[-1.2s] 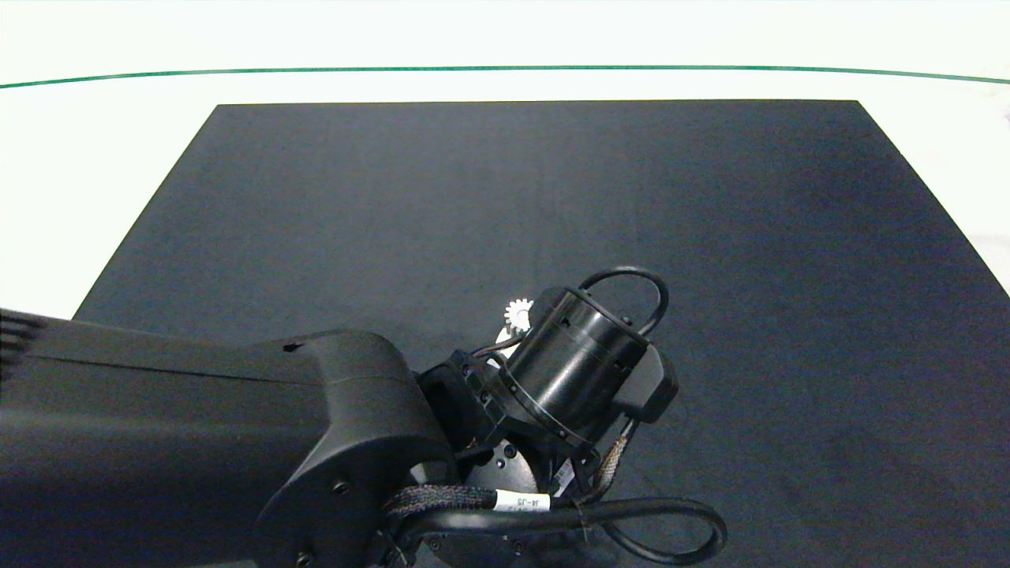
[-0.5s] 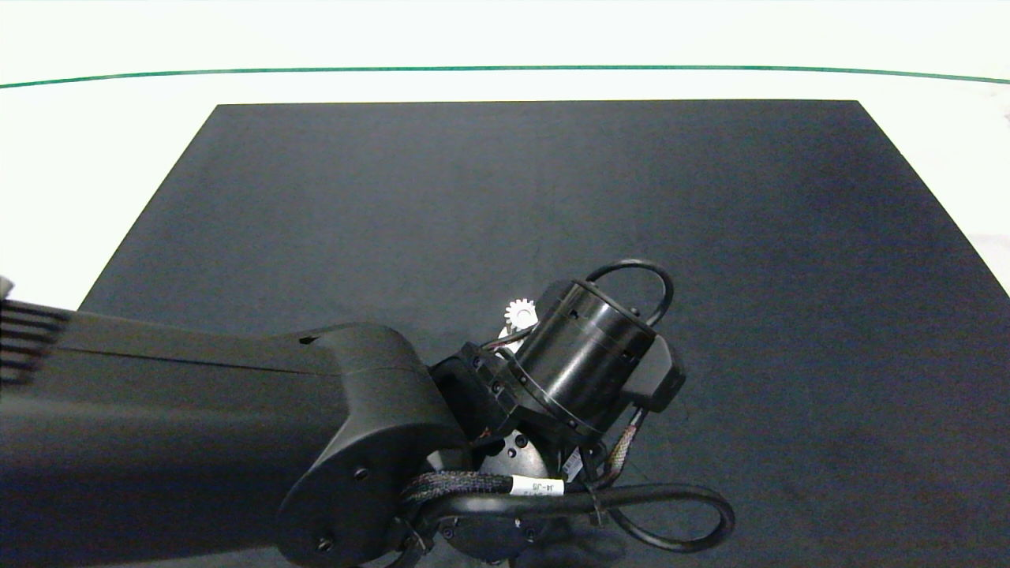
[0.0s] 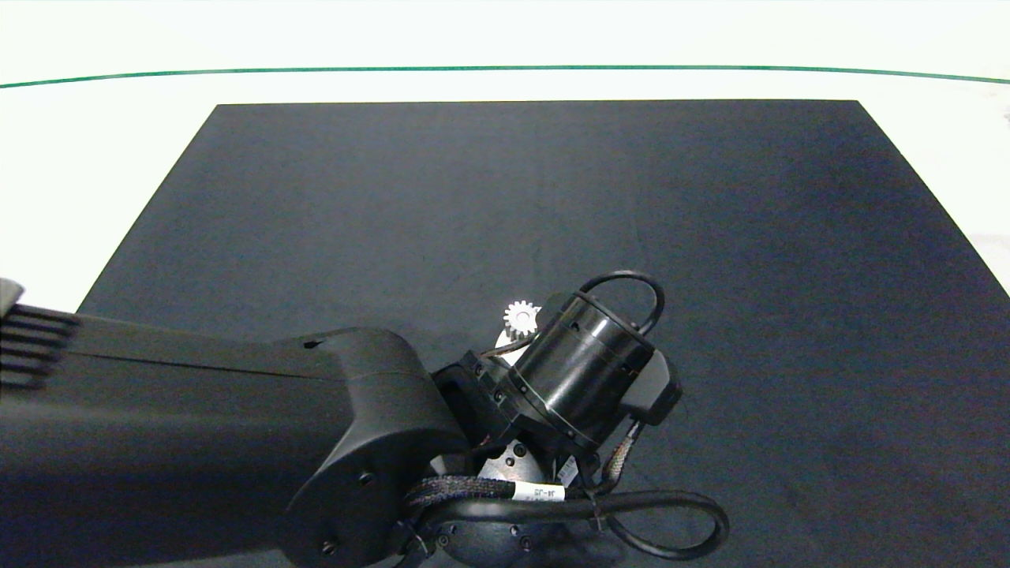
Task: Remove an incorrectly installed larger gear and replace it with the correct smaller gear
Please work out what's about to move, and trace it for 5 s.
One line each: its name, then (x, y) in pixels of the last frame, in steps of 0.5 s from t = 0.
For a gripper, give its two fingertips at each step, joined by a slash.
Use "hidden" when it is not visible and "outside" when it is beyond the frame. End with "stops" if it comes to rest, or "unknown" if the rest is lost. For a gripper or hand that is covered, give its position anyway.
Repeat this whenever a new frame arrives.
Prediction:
robot's left gripper: (530, 404)/(540, 414) (531, 401)/(541, 412) (533, 402)/(543, 412) (504, 371)/(575, 445) (488, 380)/(560, 457) (461, 360)/(539, 440) (484, 329)/(562, 411) (479, 324)/(552, 405) (482, 323)/(552, 404) (491, 323)/(557, 404) (480, 318)/(543, 397)

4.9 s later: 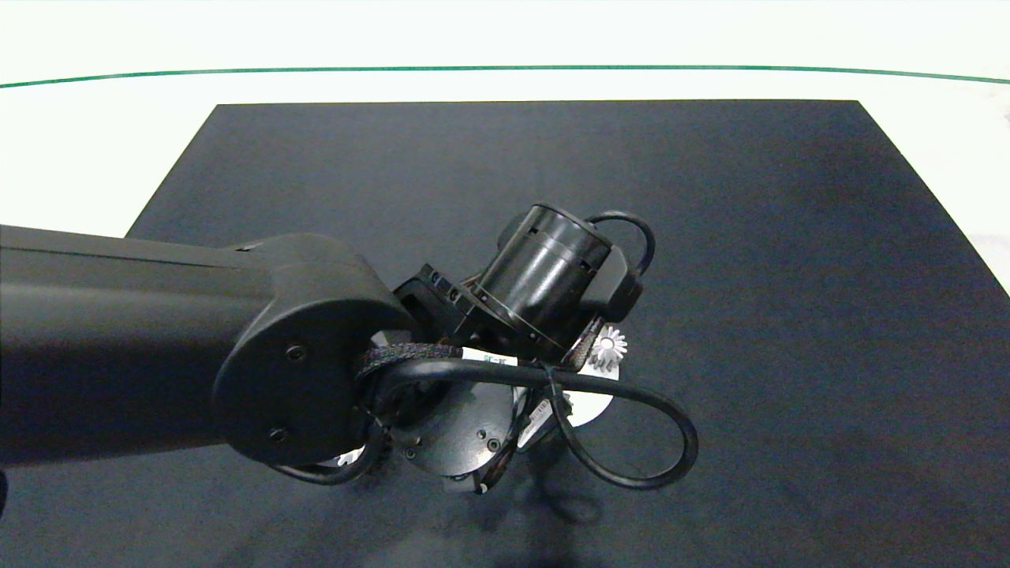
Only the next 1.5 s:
robot's left gripper: (481, 320)/(545, 399) (476, 313)/(540, 391) (469, 311)/(535, 389) (397, 298)/(475, 377)

